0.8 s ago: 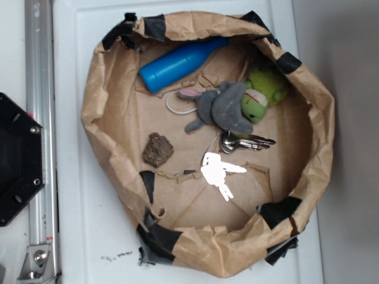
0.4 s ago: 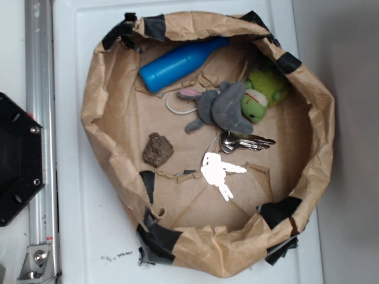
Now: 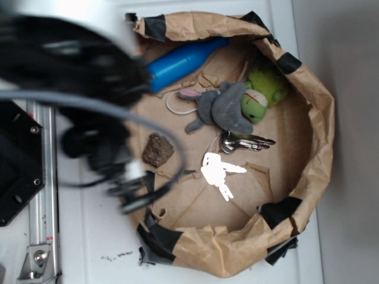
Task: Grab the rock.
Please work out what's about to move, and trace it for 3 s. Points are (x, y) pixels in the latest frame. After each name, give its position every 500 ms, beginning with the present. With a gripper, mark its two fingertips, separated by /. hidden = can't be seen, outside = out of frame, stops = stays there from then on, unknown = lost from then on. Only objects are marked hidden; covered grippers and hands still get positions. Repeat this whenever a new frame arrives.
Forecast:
robot's right gripper: (102, 92)/(132, 163) (162, 99)/(201, 144) (143, 112)/(175, 155) (148, 114)/(176, 157) (157, 123)/(179, 166) (155, 137)/(170, 170) (154, 132)/(168, 170)

